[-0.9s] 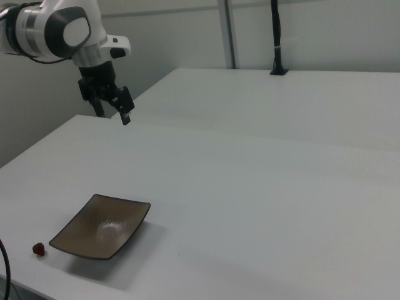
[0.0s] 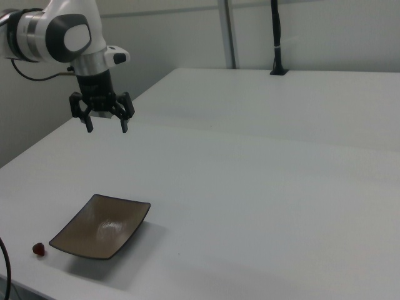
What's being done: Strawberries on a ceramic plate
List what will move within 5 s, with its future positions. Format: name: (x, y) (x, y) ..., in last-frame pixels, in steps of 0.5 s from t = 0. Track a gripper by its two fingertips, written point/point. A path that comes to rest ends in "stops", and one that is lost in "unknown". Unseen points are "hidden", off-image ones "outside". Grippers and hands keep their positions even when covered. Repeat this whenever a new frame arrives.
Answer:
small red strawberry: (39, 249) (39, 249) (39, 249) (39, 249) (39, 249) (39, 249) (38, 250) (37, 250) (36, 251) (33, 227) (29, 200)
gripper: (125, 132)/(93, 132) (106, 150)/(72, 152) (67, 172)/(30, 175) (45, 195)/(7, 200) (42, 221)/(6, 227) (43, 234)/(9, 243) (48, 241)/(18, 250) (46, 250)/(24, 257) (41, 253)/(30, 256) (38, 239)/(27, 242) (32, 207)/(21, 209)

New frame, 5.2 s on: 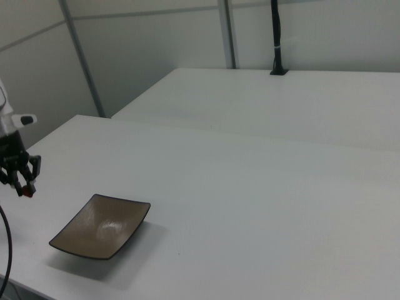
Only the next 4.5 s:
small red strawberry: (28, 191) (54, 174) (73, 179) (87, 199) (98, 214) (106, 226) (106, 228) stops
gripper: (32, 194)/(22, 196) (56, 170)/(45, 171) (86, 177)/(77, 176) (92, 202)/(83, 202) (109, 220)/(100, 219) (112, 228)/(98, 225) (117, 209)/(96, 204) (111, 159)/(90, 154) (118, 135)/(97, 128) (137, 129)/(112, 124)

